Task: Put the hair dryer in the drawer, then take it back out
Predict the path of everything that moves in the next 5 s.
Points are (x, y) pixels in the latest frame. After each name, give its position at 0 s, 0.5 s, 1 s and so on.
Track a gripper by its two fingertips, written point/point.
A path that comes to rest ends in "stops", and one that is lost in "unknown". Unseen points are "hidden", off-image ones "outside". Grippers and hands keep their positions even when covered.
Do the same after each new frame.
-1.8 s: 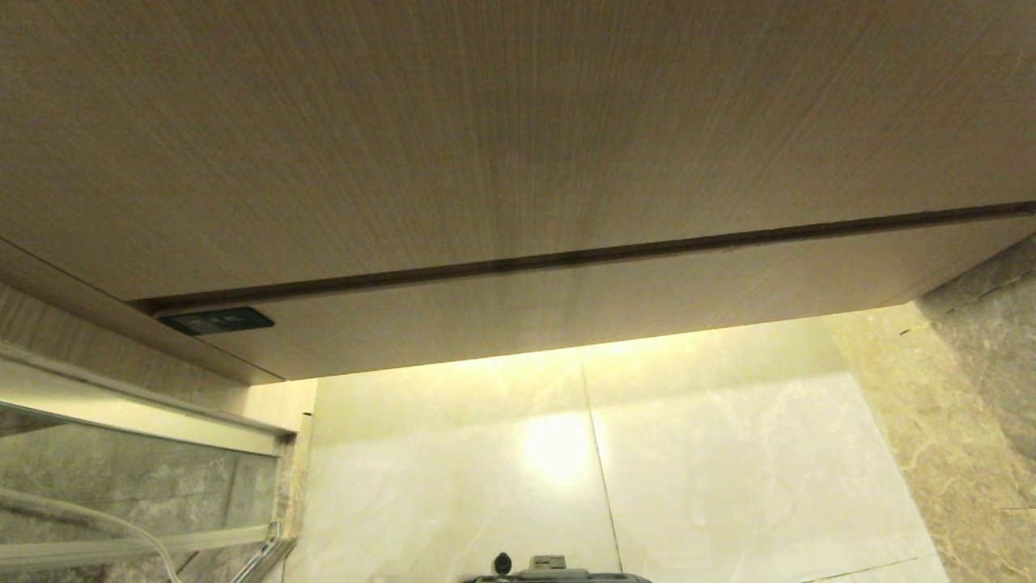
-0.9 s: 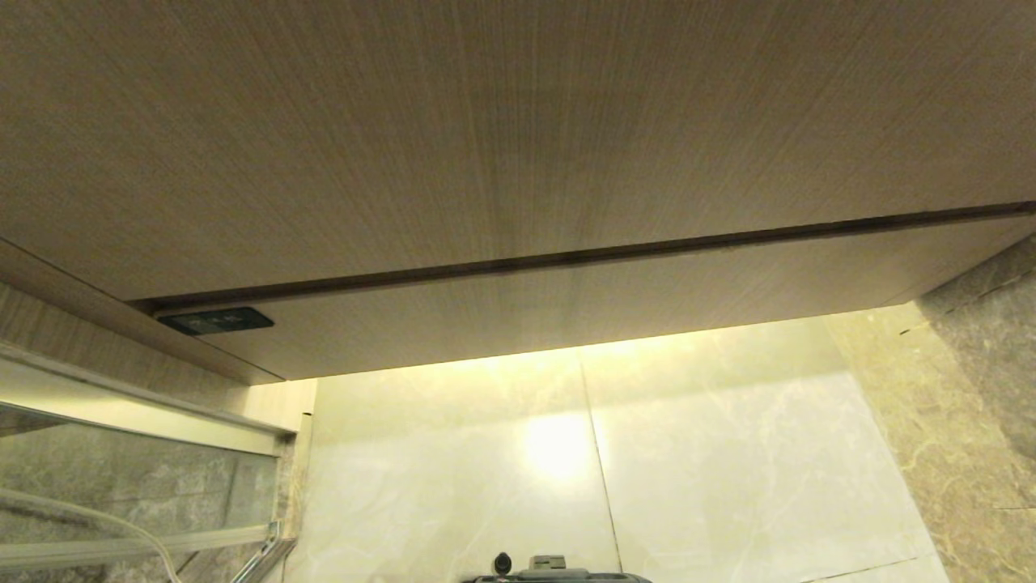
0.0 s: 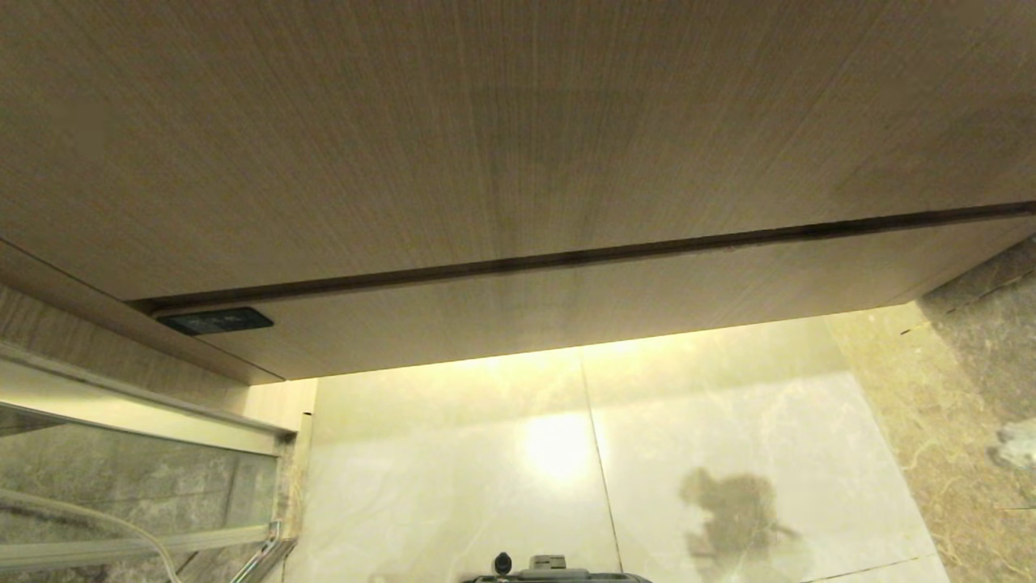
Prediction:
wooden drawer: (575, 298) (575, 298) (575, 298) (575, 298) (575, 298) (575, 298) (575, 298) (575, 298) (575, 295) (578, 319) (581, 343)
robot's right gripper: (984, 453)/(989, 435) (868, 456)/(855, 381) (810, 392)/(807, 299) (780, 370)/(796, 273) (760, 368)/(780, 266) (741, 348)/(764, 251) (726, 329)/(752, 236) (717, 321)/(744, 234) (712, 318)/(737, 235) (748, 366)/(764, 284) (770, 403)/(780, 315)

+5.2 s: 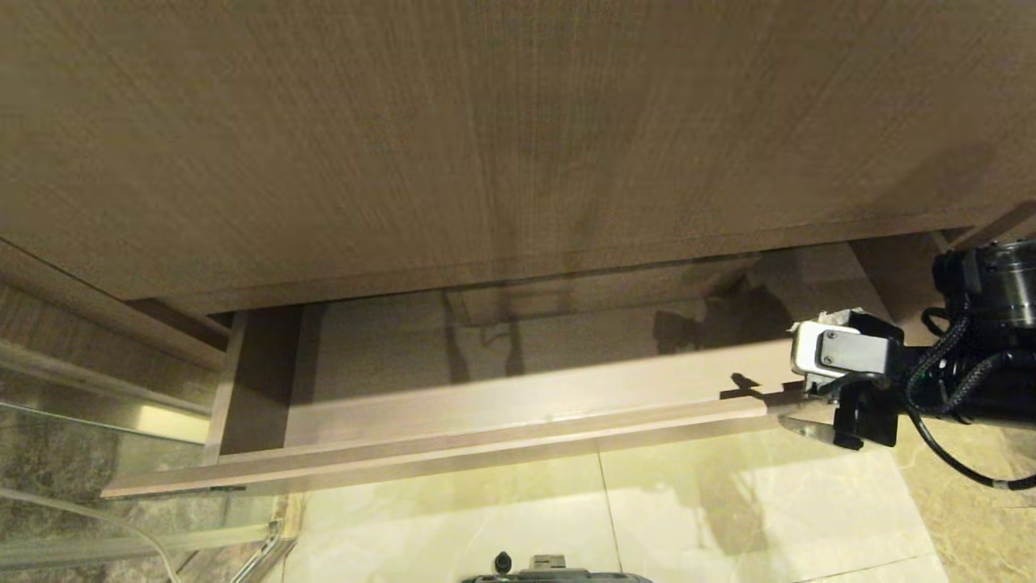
wooden drawer: (583, 353) (583, 352) (583, 351) (589, 373) (595, 398) (600, 420) (602, 429) (603, 429) (604, 431) (605, 434) (604, 441)
robot's right gripper: (775, 414)/(788, 326) (863, 470)/(882, 356) (1029, 468)/outside outside outside outside outside outside stops

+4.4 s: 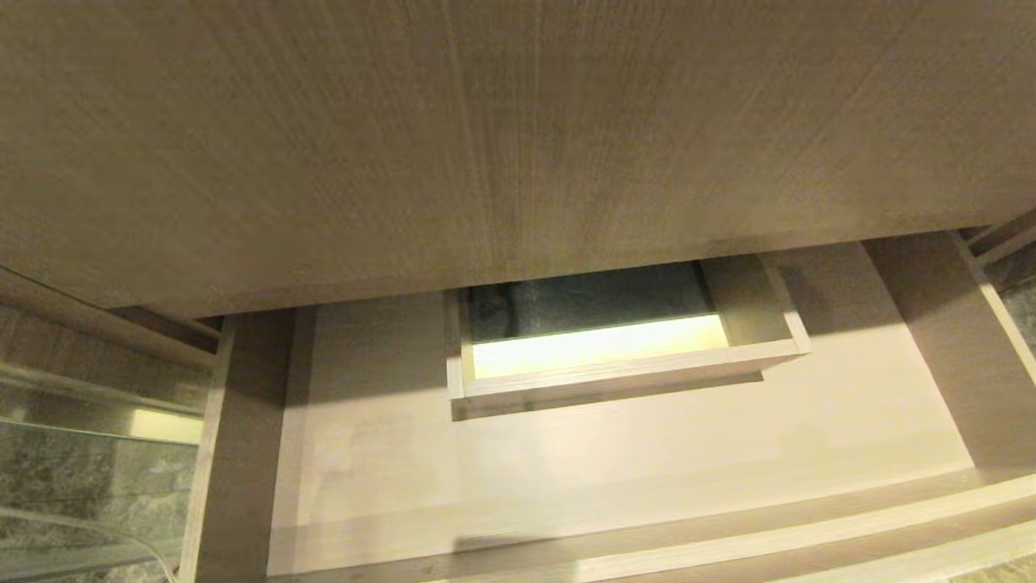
wooden drawer: (605, 432) (604, 439) (603, 446) (602, 453) (598, 457) (595, 460) (592, 462) (592, 462) (597, 462) (616, 463) (659, 480)
white hair dryer with bundled cord: hidden hidden hidden (996, 17) (943, 67) (901, 109) (884, 131) (884, 131) (897, 136) (947, 152) (1022, 182)

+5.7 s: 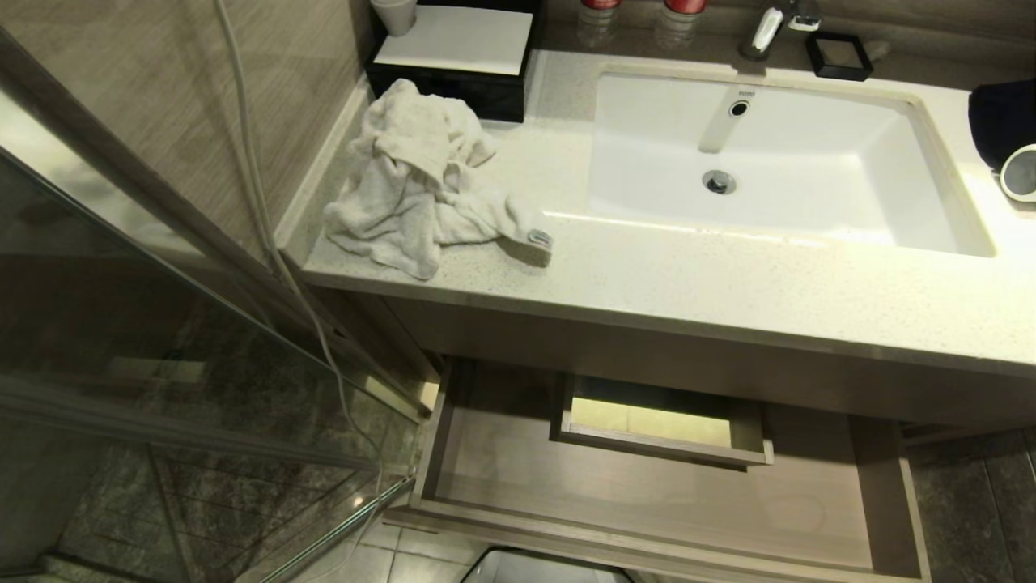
wooden drawer: (664, 483) (610, 466) (548, 467) (485, 473) (486, 490) (490, 513) (493, 540) (494, 550) stops
white hair dryer with bundled cord: (1031, 186) (911, 163) (742, 141) (561, 118) (551, 140) (554, 175) (556, 214) (557, 227) stops
robot's right gripper: outside outside outside outside outside outside outside outside outside outside (863, 172)/(864, 171)

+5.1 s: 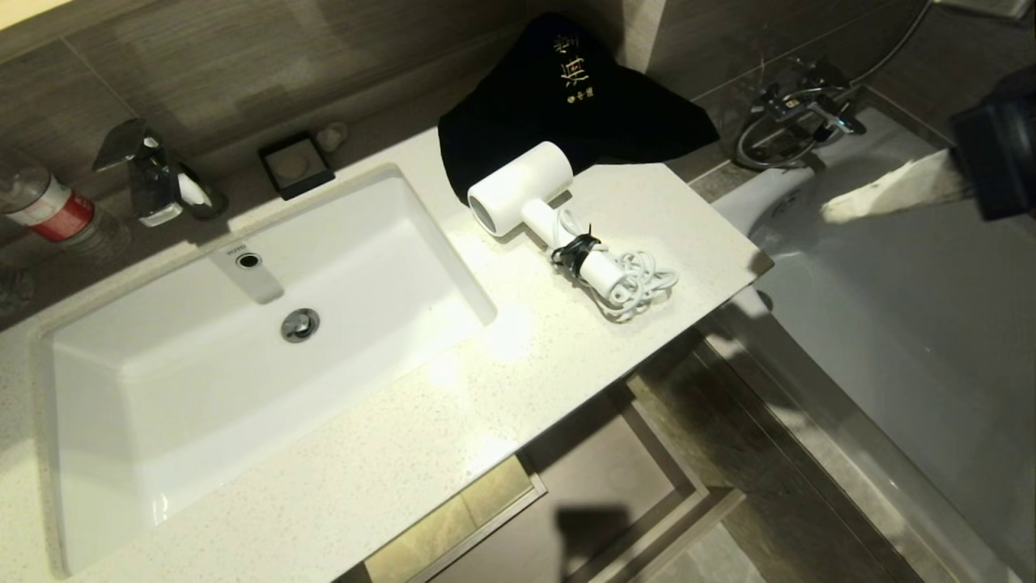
wooden drawer: (494, 551) (494, 551) (494, 551) (494, 551) (494, 551) (494, 551) (494, 551) (494, 551) (493, 549) (491, 540) (486, 513)
white hair dryer with bundled cord: (557, 225) (557, 225) (557, 225) (557, 225) (557, 225) (557, 225) (559, 223) (567, 217) (592, 207) (645, 200) (723, 186)
robot's right gripper: (827, 204)/(828, 204) (689, 256)/(690, 255) (633, 265)/(657, 246) (586, 284)/(627, 243) (553, 287)/(596, 235) (548, 296)/(588, 241) (564, 291)/(602, 237) (574, 278)/(595, 250) (594, 252)/(615, 224) (655, 261)/(679, 229) (712, 227)/(740, 191)

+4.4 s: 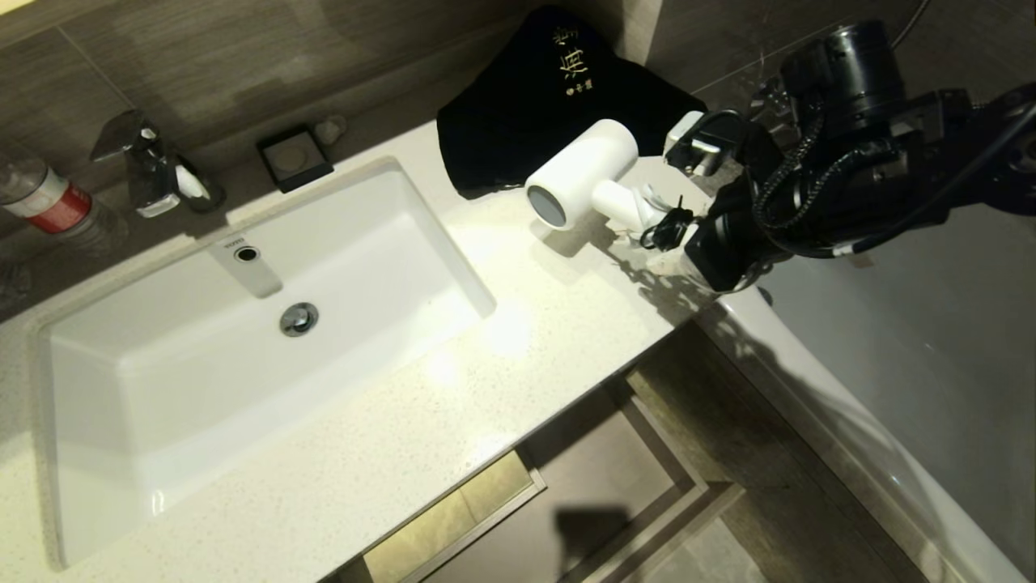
wooden drawer: (492, 546) (487, 519) (482, 491) (476, 462) (469, 428) (469, 423) (468, 420) (466, 418) (462, 415) (456, 410) (448, 403)
white hair dryer with bundled cord: (630, 202) (708, 189) (786, 175) (855, 164) (885, 167) (892, 178) (897, 190) (894, 200) (899, 204) (905, 209) (912, 214)
robot's right gripper: (645, 263)/(669, 231) (693, 229)/(720, 194) (805, 231)/(838, 197) (866, 249)/(903, 215) (896, 256)/(935, 221) (913, 257)/(954, 221) (920, 268)/(962, 232) (921, 274)/(962, 239) (926, 282)/(968, 246) (939, 285)/(982, 249) (949, 291)/(992, 255)

